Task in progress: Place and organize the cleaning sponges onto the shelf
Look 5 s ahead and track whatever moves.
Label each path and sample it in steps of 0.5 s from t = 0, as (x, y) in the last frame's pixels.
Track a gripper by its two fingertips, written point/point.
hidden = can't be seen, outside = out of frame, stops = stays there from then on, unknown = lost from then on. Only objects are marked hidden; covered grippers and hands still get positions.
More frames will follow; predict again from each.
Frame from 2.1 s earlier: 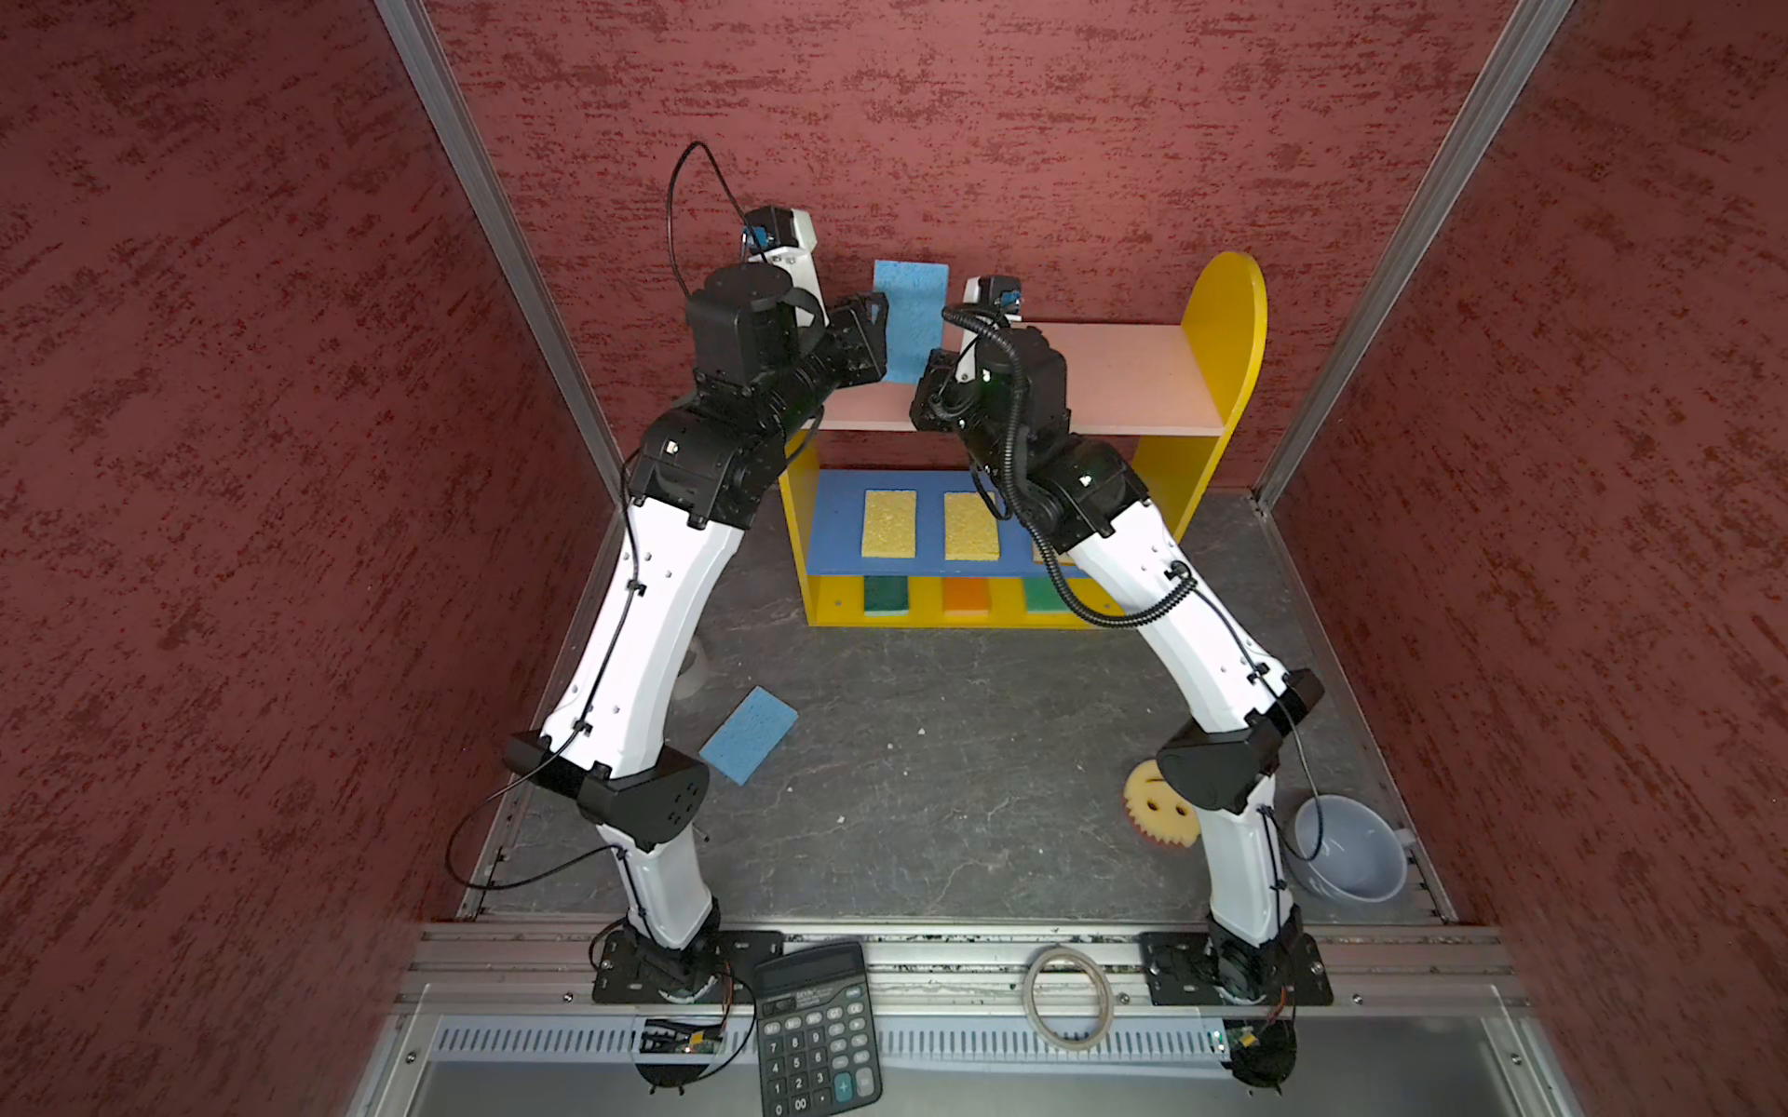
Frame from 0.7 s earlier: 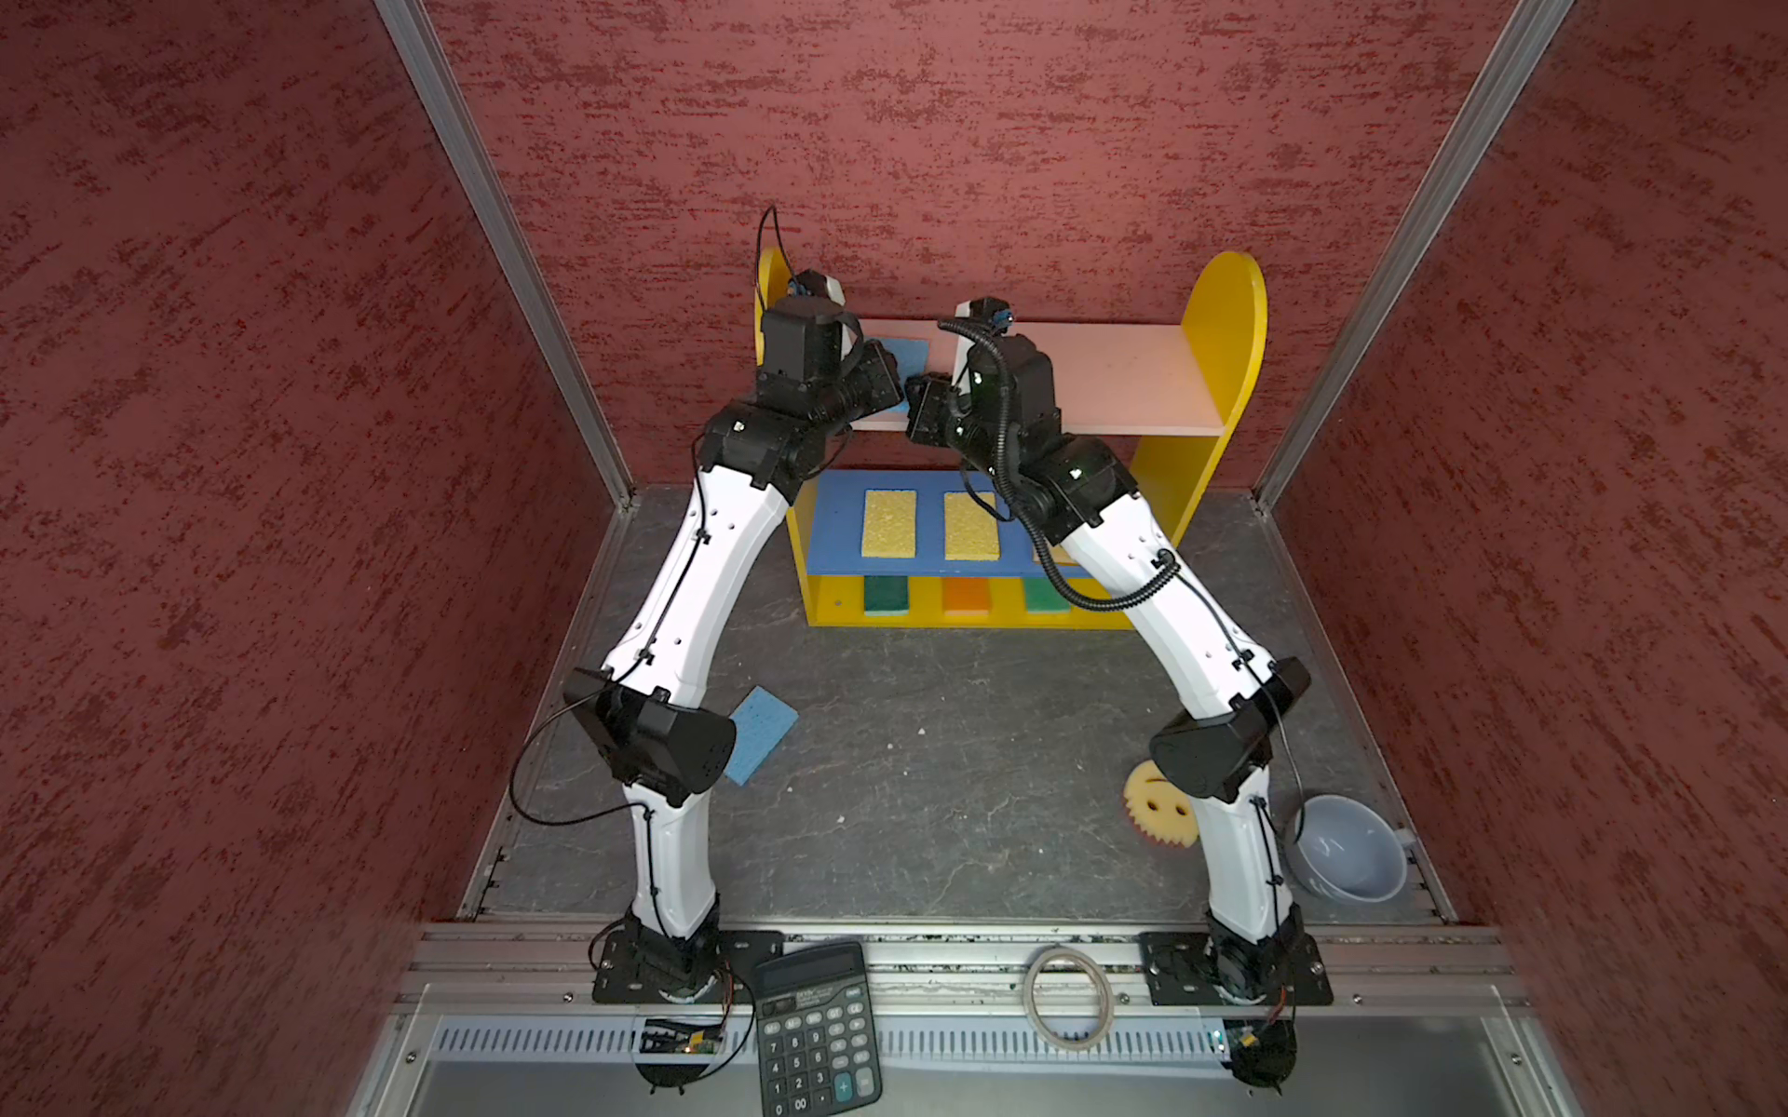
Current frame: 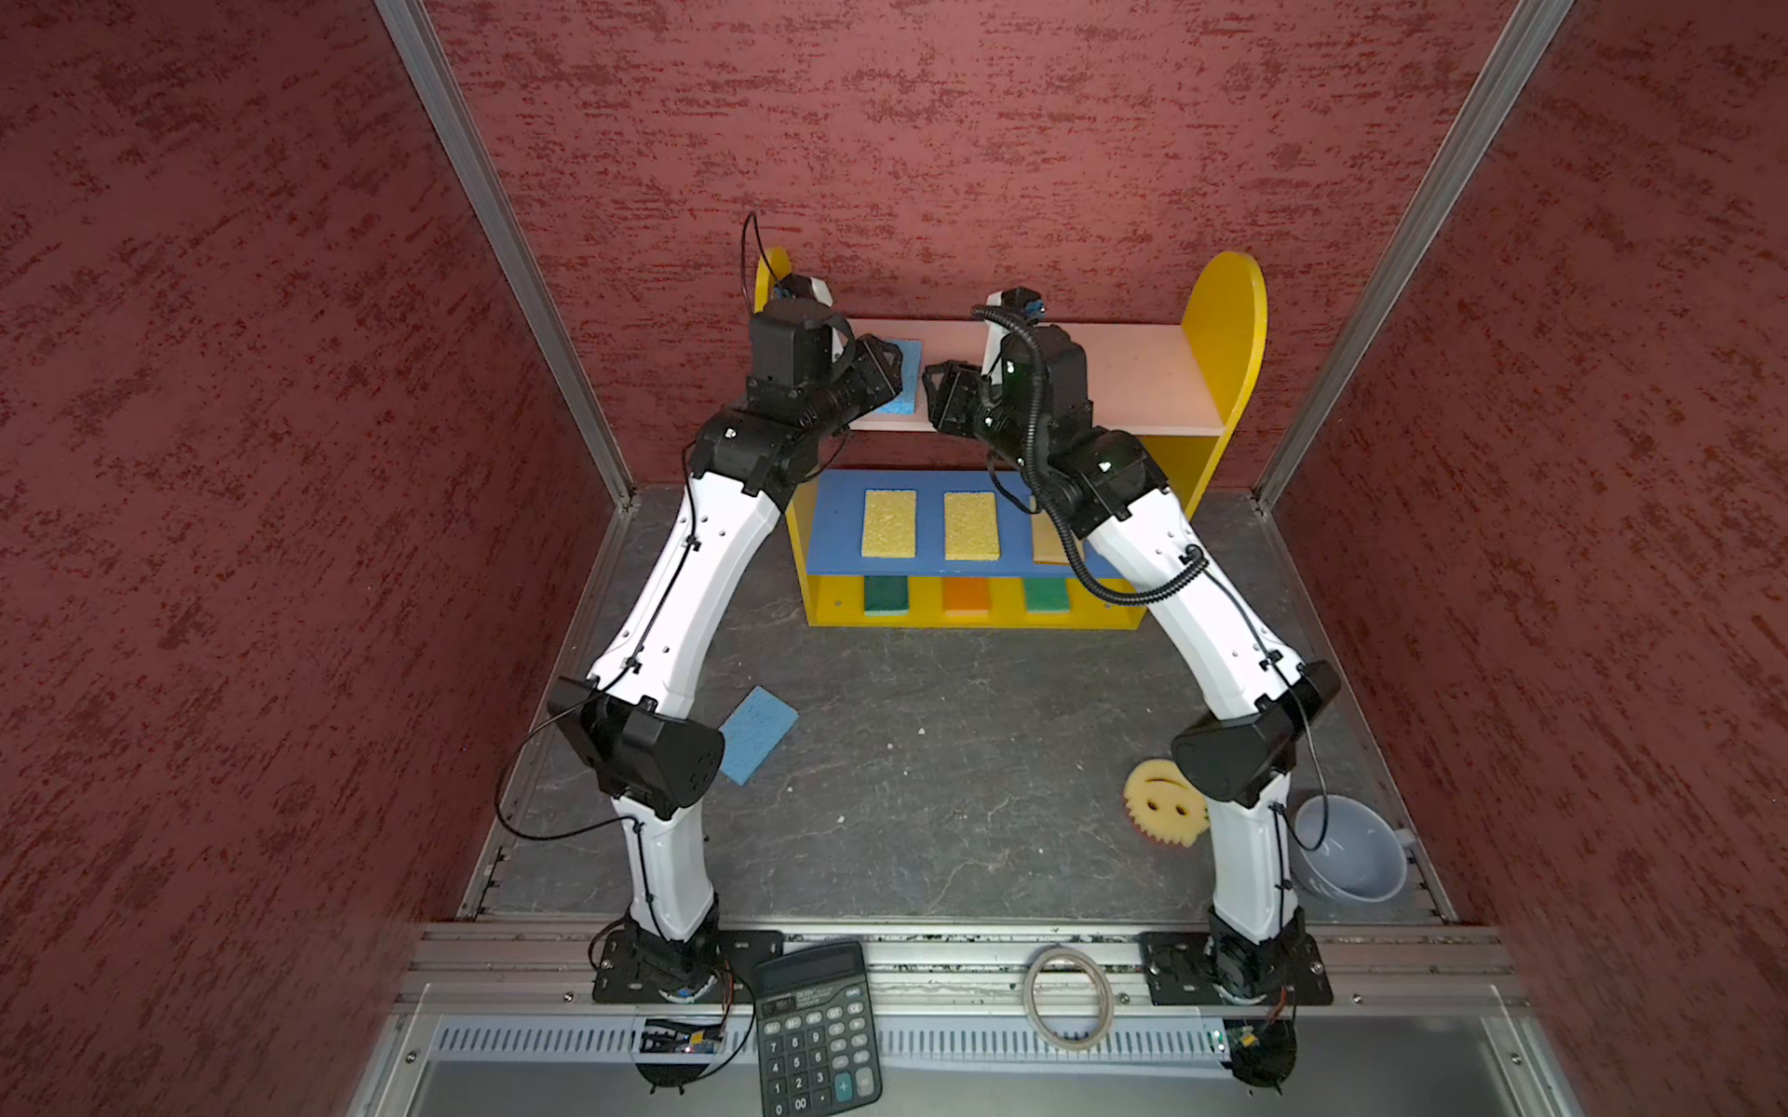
blue rectangular sponge: (749, 734) (749, 734) (749, 734) (749, 734) (749, 734) (749, 734) (756, 733) (764, 732) (810, 718) stops
robot's left gripper: (873, 365)/(898, 350) (841, 336)/(872, 316) (749, 418)/(778, 395) (730, 479)/(755, 454) (727, 504)/(751, 477) (674, 598)/(701, 564) (672, 686)/(708, 645) (715, 749)/(757, 709) (781, 729)/(824, 694) (779, 691)/(819, 652) (772, 696)/(811, 656)
robot's right gripper: (932, 369)/(962, 376) (936, 377)/(936, 377) (885, 418)/(885, 418) (888, 417)/(888, 417) (885, 419)/(885, 419) (900, 478)/(900, 478) (935, 559)/(961, 554) (934, 572)/(971, 566) (936, 558)/(957, 555) (916, 426)/(916, 426) (900, 431)/(900, 431)

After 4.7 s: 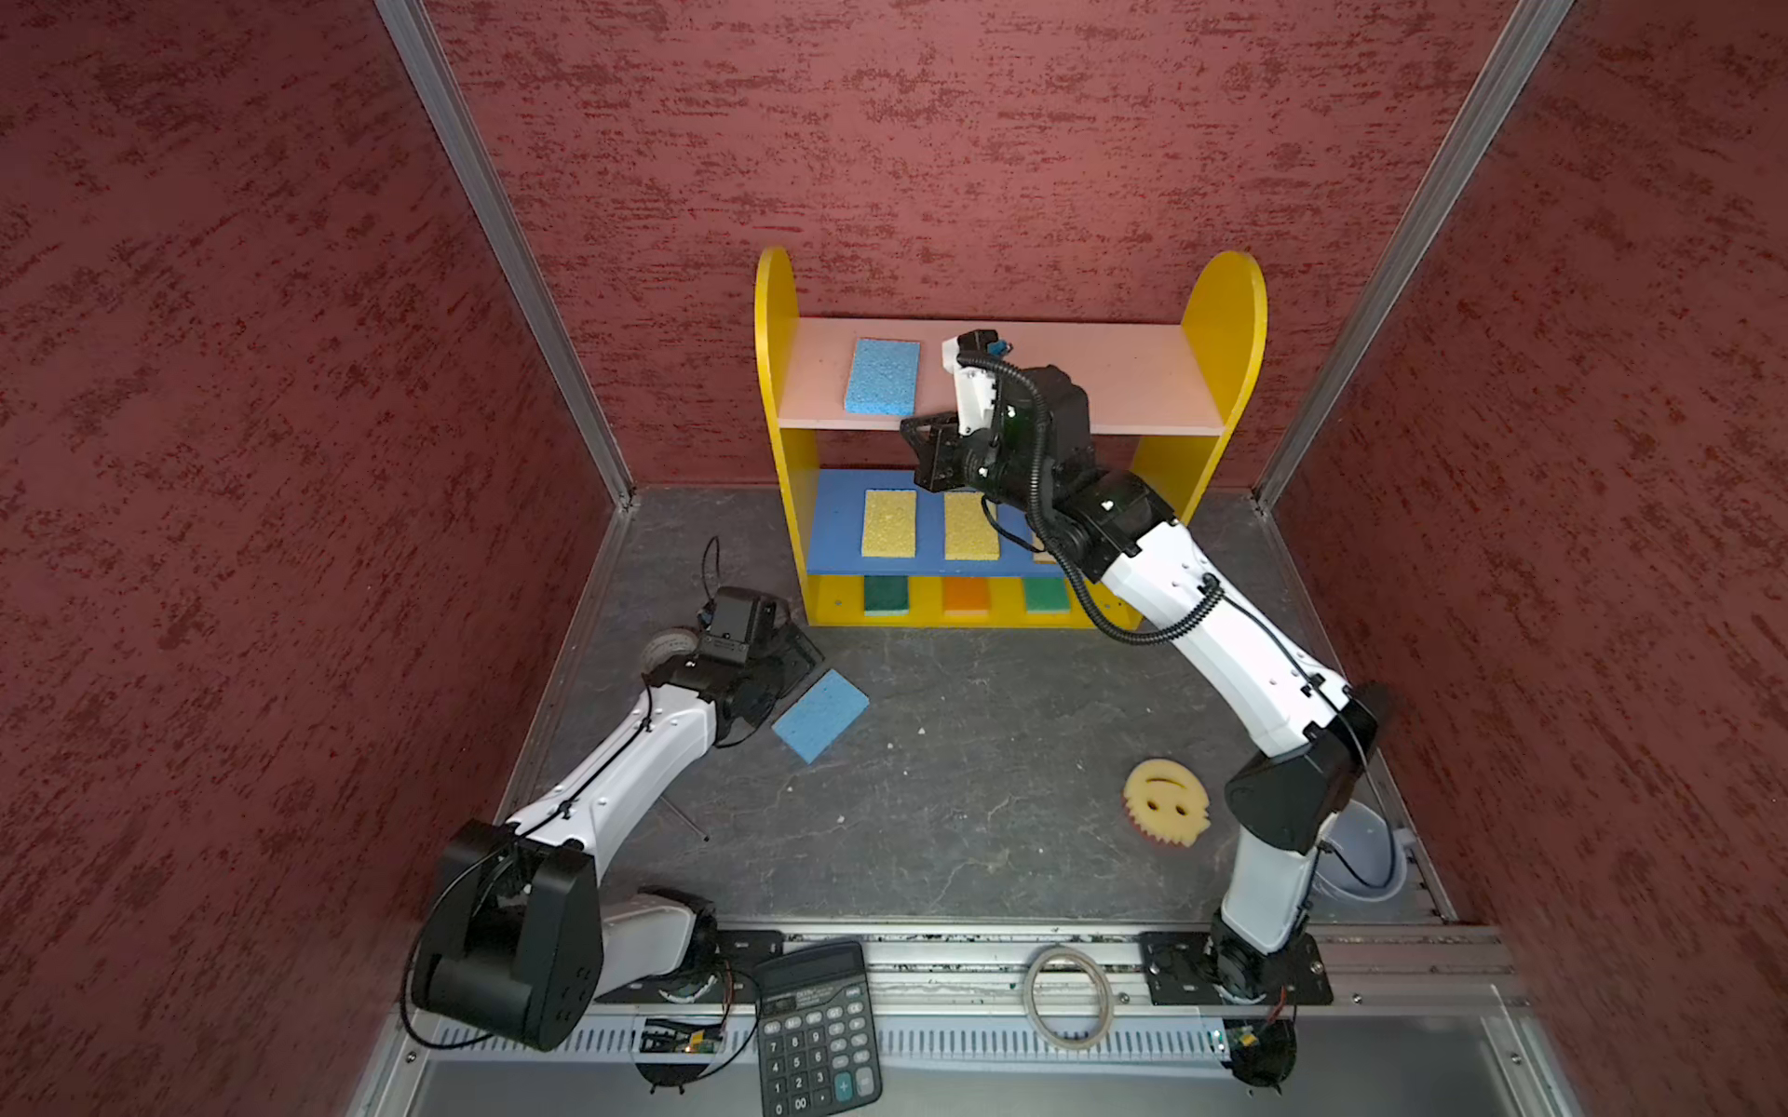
blue rectangular sponge: (821, 715) (821, 715) (821, 715) (821, 715) (821, 715) (836, 711) (853, 707) (867, 703) (880, 700) stops
robot's left gripper: (774, 690)/(814, 650) (774, 699)/(812, 659) (776, 700)/(814, 660) (777, 701)/(815, 661) (777, 703)/(815, 663) (772, 709)/(813, 670) (766, 742)/(812, 704) (841, 727)/(865, 711) (877, 718)/(906, 700) (829, 714)/(848, 698) (856, 722)/(873, 707)
robot's right gripper: (904, 425)/(904, 425) (903, 429)/(903, 429) (907, 412)/(907, 412) (913, 404)/(913, 404) (898, 403)/(898, 403) (894, 402)/(894, 402) (935, 487)/(941, 485) (962, 636)/(991, 625) (948, 703)/(983, 701) (899, 708)/(924, 708) (889, 689)/(914, 690)

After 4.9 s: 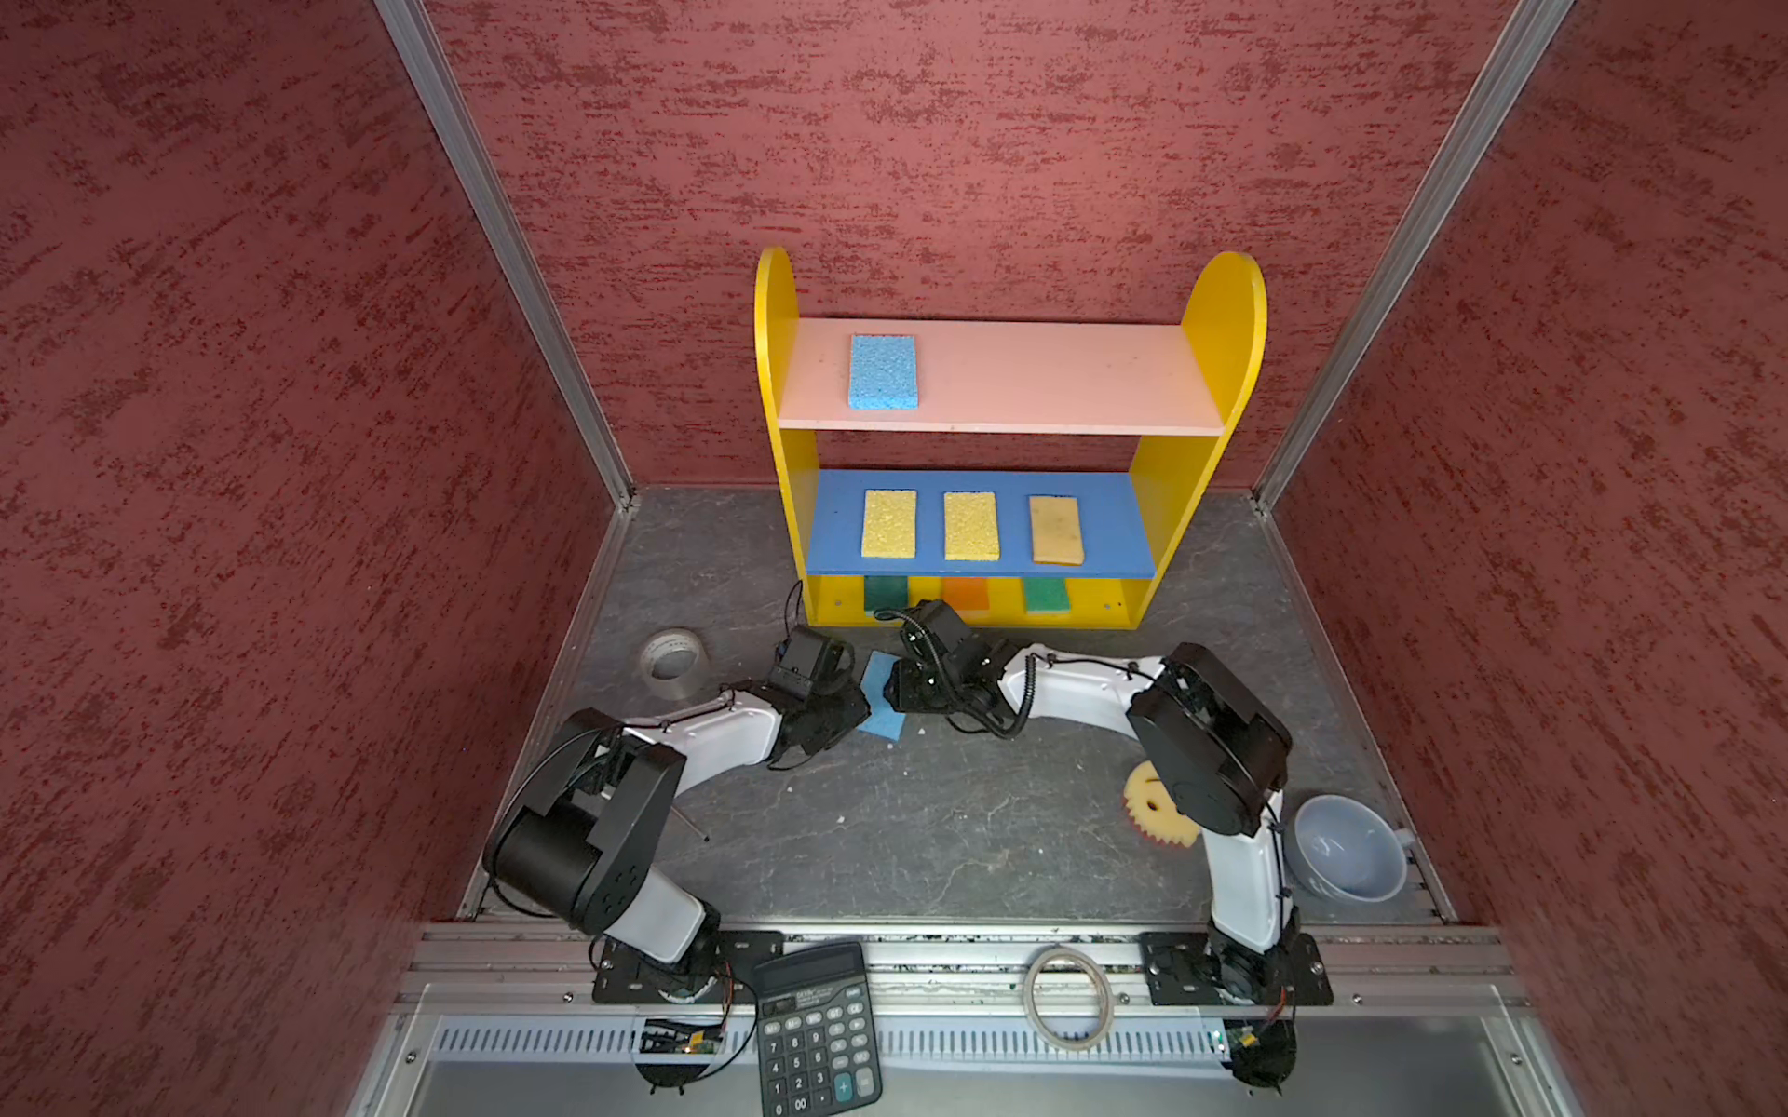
blue rectangular sponge: (886, 695) (903, 693) (936, 634) (974, 554) (987, 462) (984, 361) (990, 350) (993, 362) (985, 374) stops
robot's left gripper: (851, 720)/(869, 706) (882, 732)/(900, 718) (888, 733)/(909, 717) (824, 652)/(857, 625) (790, 654)/(824, 625) (786, 671)/(821, 640) stops
robot's right gripper: (888, 690)/(912, 691) (909, 692)/(930, 693) (928, 698)/(928, 698) (994, 585)/(994, 585) (1047, 409)/(1047, 409) (1020, 351)/(1020, 351) (1024, 366)/(1024, 366) (1018, 374)/(1019, 374) stops

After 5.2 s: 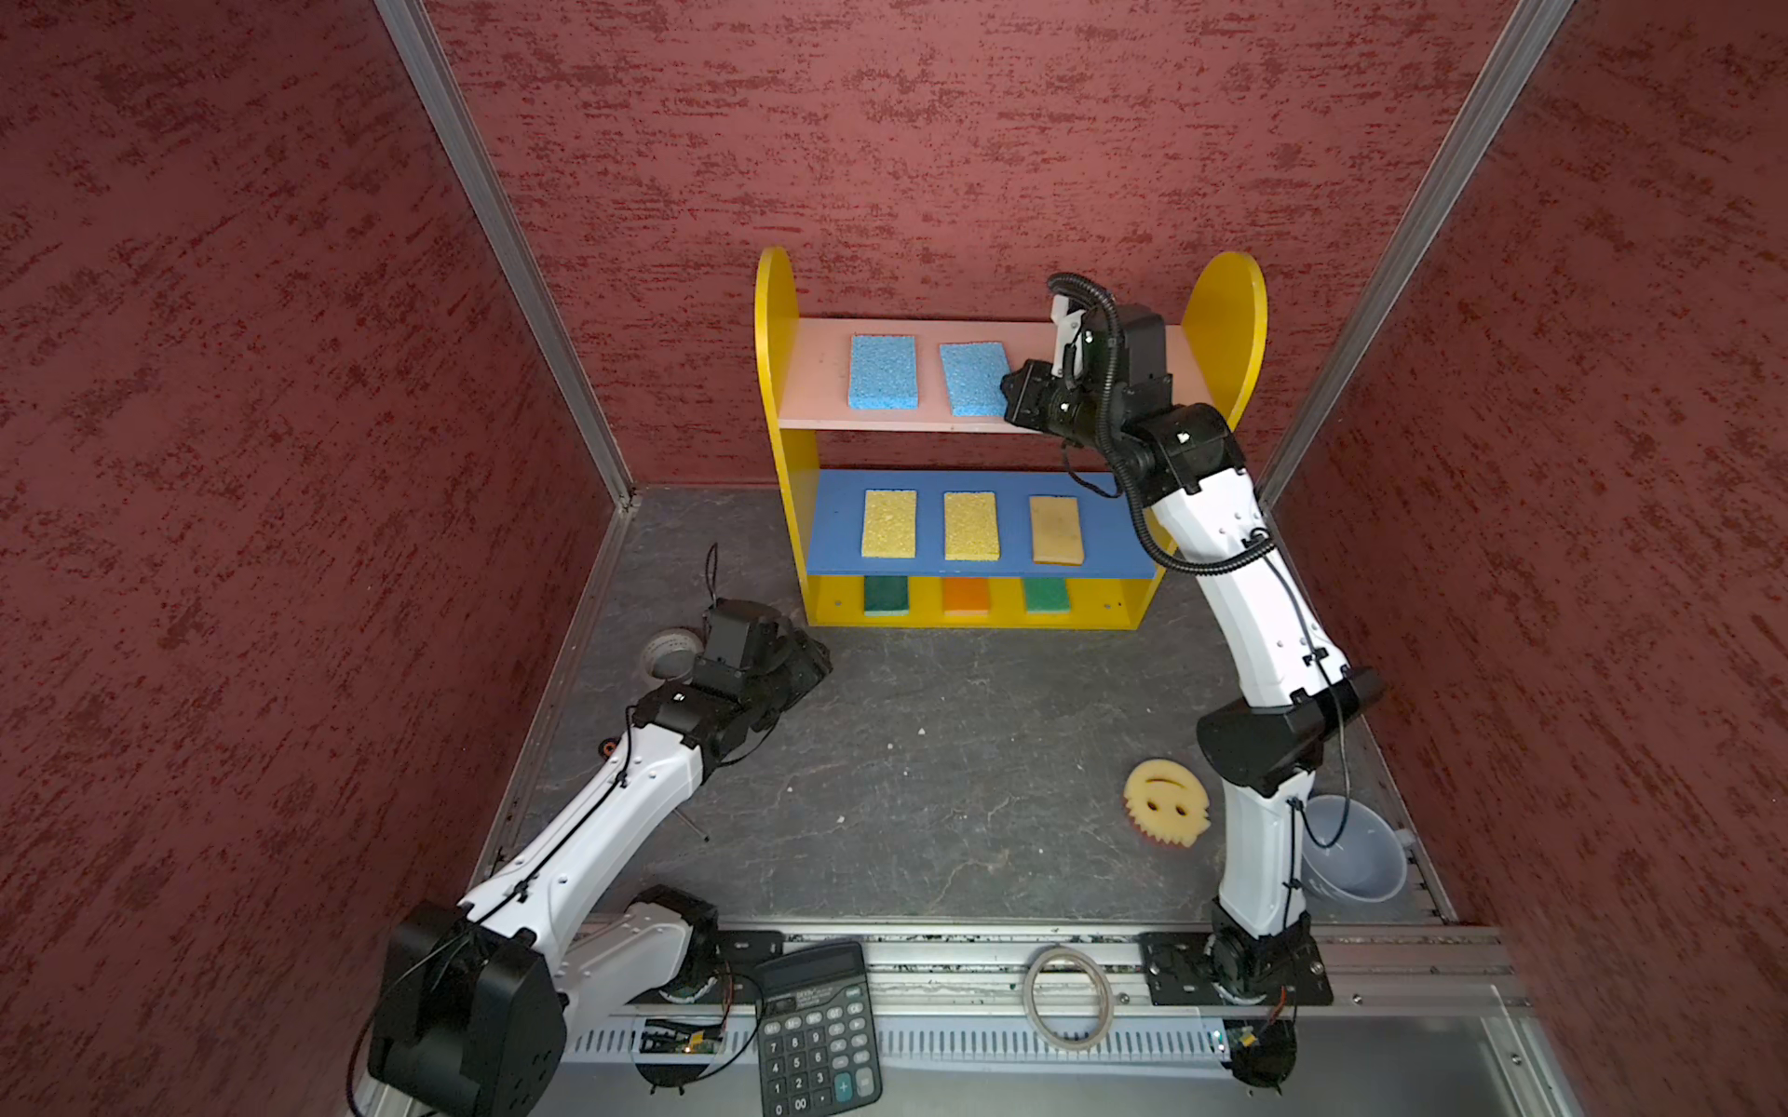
round yellow and pink smiley sponge: (1165, 801) (1165, 801) (1165, 801) (1165, 801) (1165, 801) (1165, 801) (1064, 767) (929, 720) (923, 718) (932, 709) (982, 656)
robot's left gripper: (789, 684)/(825, 651) (791, 686)/(828, 653) (791, 686)/(829, 652) (792, 686)/(829, 652) (779, 678)/(828, 638) (825, 669)/(880, 637) (826, 665)/(882, 637) (821, 667)/(876, 636) (859, 682)/(893, 661) (895, 711)/(911, 701) (894, 676)/(936, 651)
robot's right gripper: (1009, 380)/(1014, 382) (1015, 381)/(1015, 381) (1018, 378)/(1024, 380) (1016, 375)/(1037, 382) (1092, 474)/(1125, 482) (1122, 742)/(1183, 764) (1048, 738)/(1085, 753) (950, 710)/(993, 707) (961, 719)/(994, 718) (957, 715)/(961, 715) (1001, 670)/(1001, 670)

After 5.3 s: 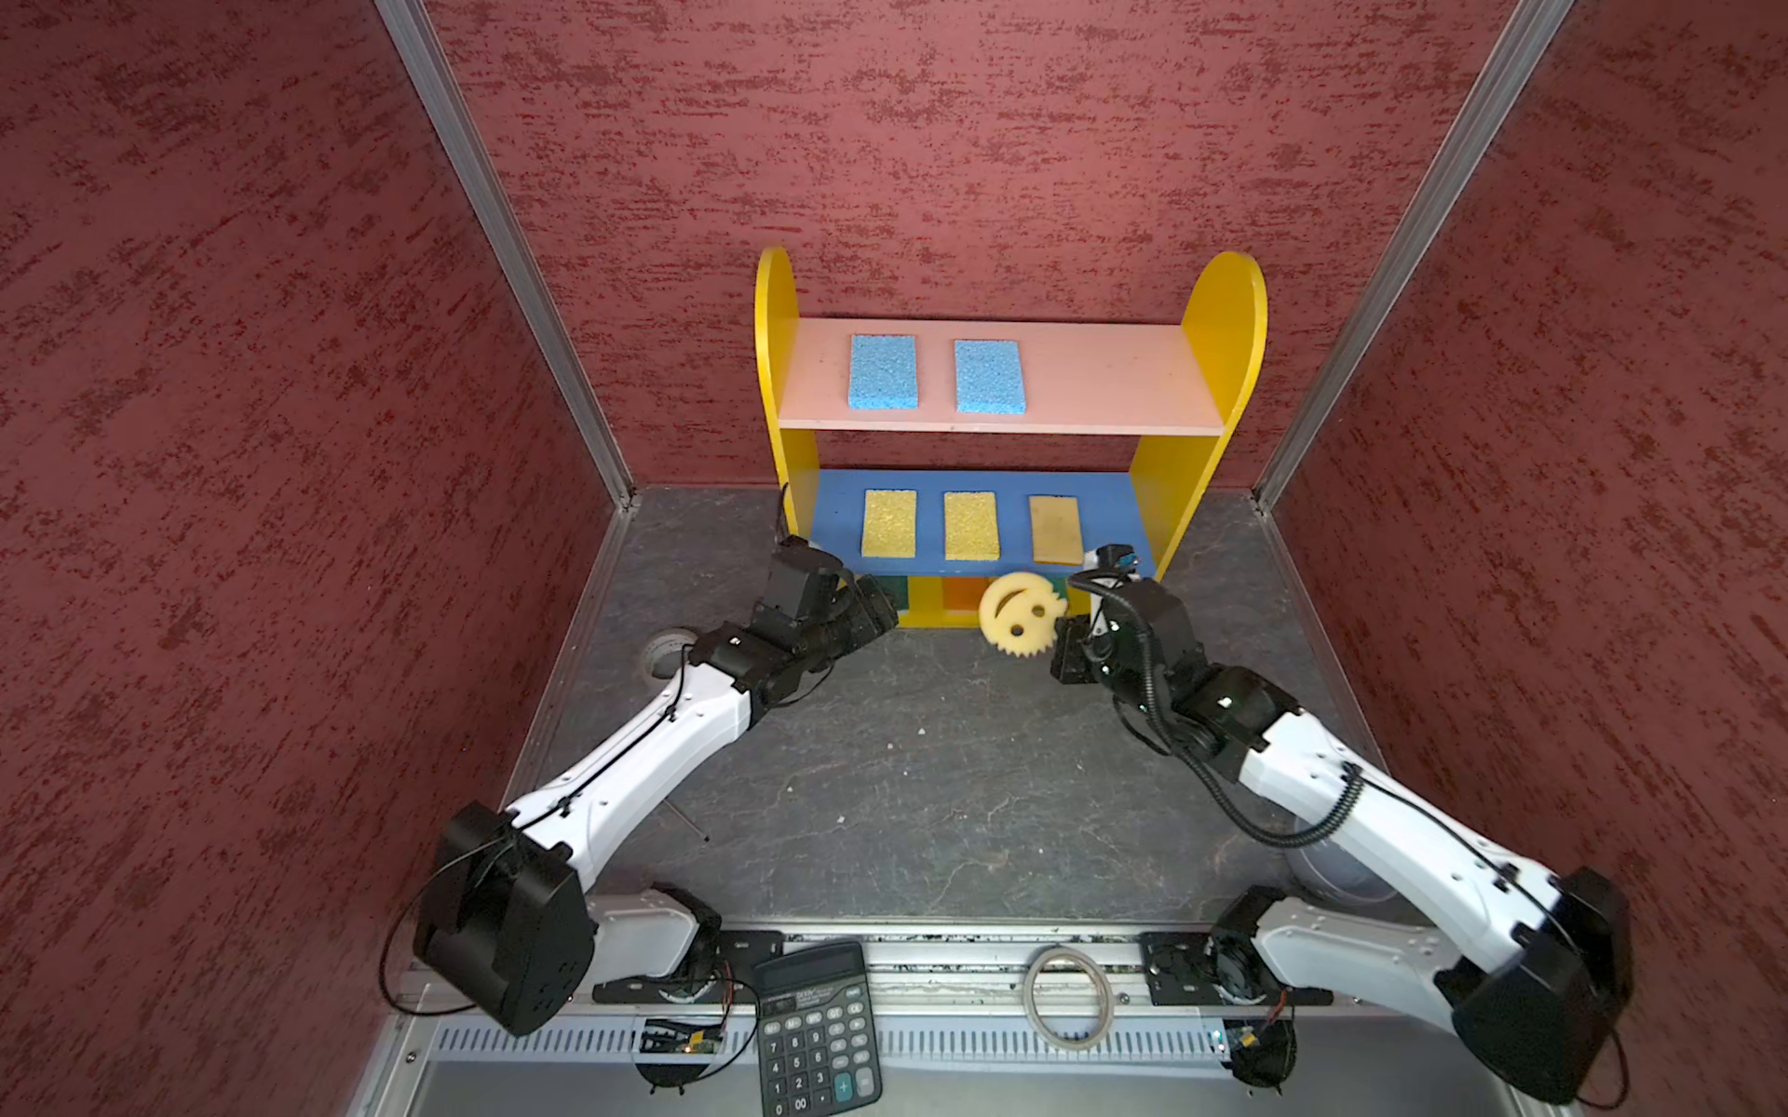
round yellow and pink smiley sponge: (1020, 614) (1104, 406) (1104, 372) (1096, 354) (1107, 352) (1112, 360) (1117, 365) stops
robot's left gripper: (847, 627)/(894, 599) (792, 638)/(843, 603) (798, 653)/(849, 618) (803, 659)/(855, 624) stops
robot's right gripper: (1057, 624)/(1057, 624) (1146, 411)/(1146, 411) (1153, 362)/(1153, 362) (1132, 374)/(1132, 374) (1142, 373)/(1142, 373) (1149, 381)/(1149, 381) (1152, 382)/(1160, 386) (1151, 372)/(1164, 378) (1142, 380)/(1160, 388) (1155, 405)/(1155, 405) (1129, 410)/(1129, 410)

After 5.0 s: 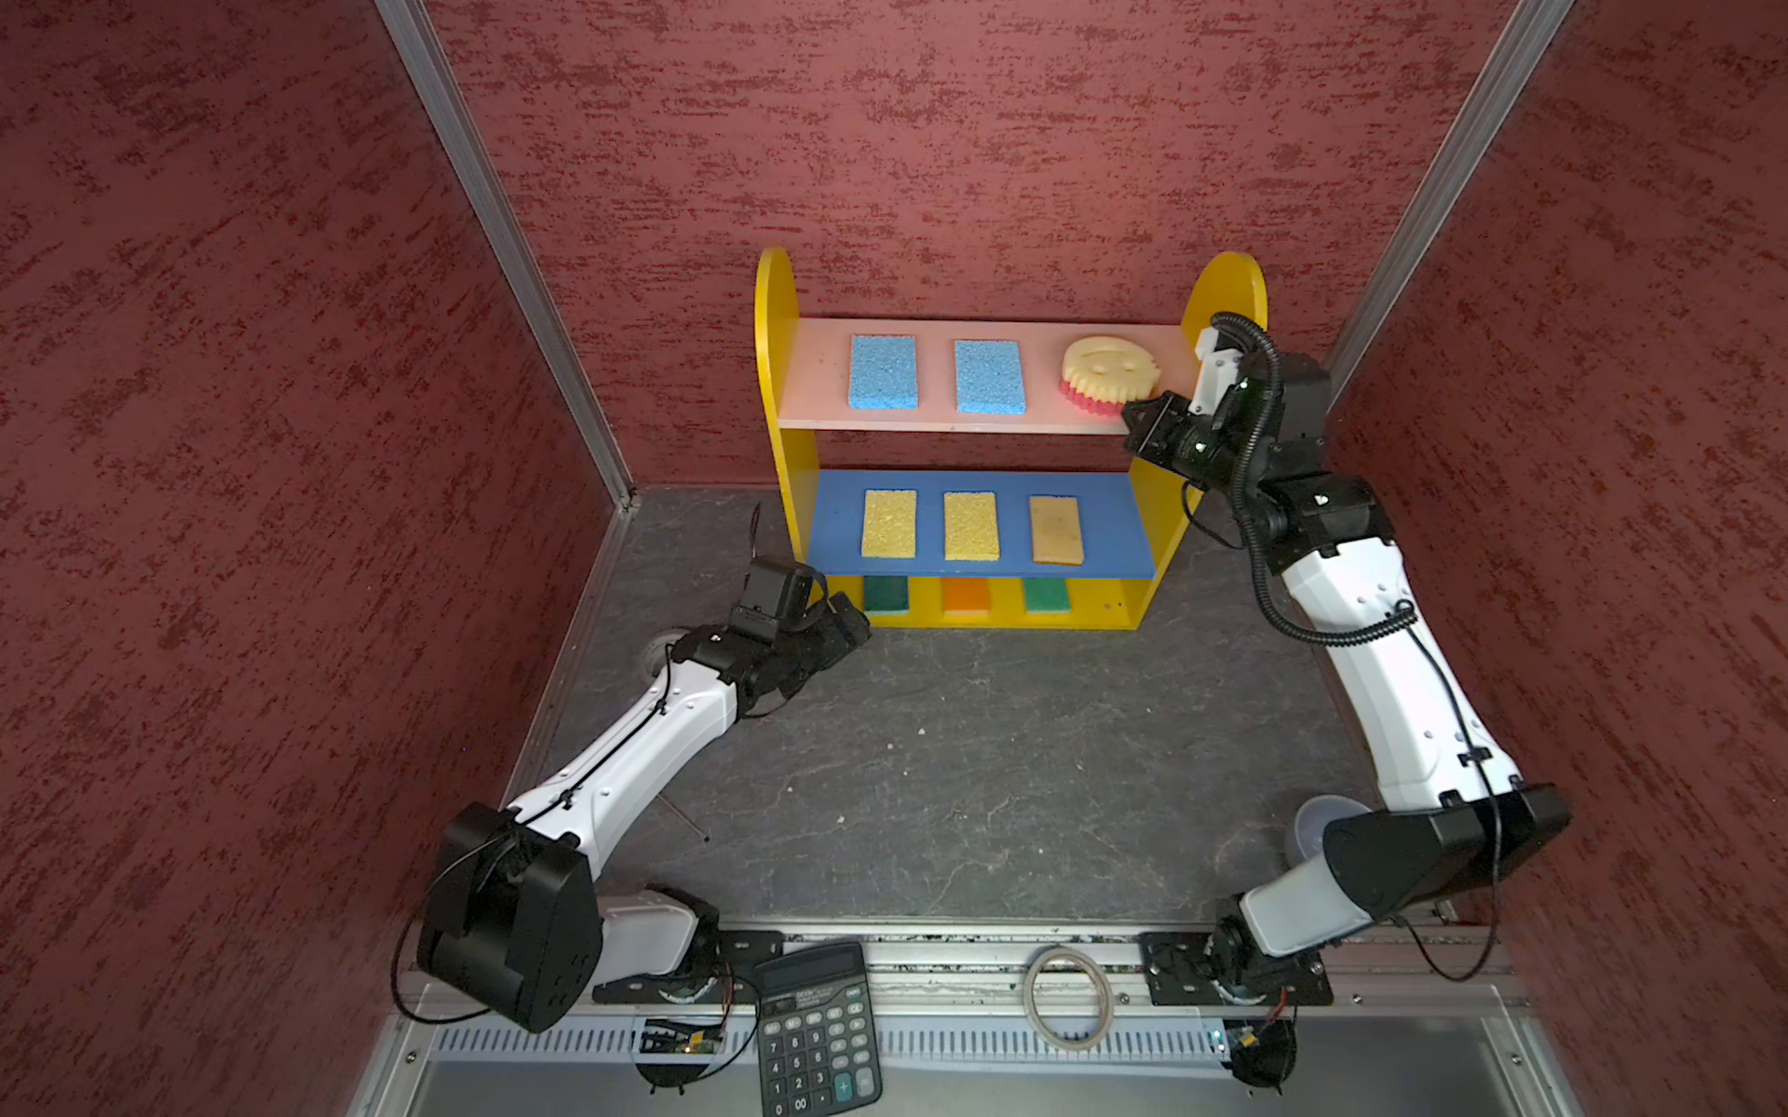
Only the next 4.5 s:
robot's left gripper: (815, 660)/(866, 622) (815, 660)/(866, 622) (792, 629)/(850, 592) (717, 609)/(782, 572) (709, 631)/(784, 626) (719, 653)/(790, 658) (714, 657)/(782, 661) (697, 630)/(764, 629) (713, 625)/(776, 627) (702, 619)/(766, 617)
robot's right gripper: (1128, 408)/(1128, 408) (1129, 399)/(1129, 399) (1153, 447)/(1167, 452) (1141, 531)/(1207, 548) (1135, 600)/(1201, 606) (1140, 650)/(1208, 659) (1151, 647)/(1222, 657) (1160, 627)/(1230, 638) (1181, 635)/(1248, 650) (1175, 621)/(1241, 634)

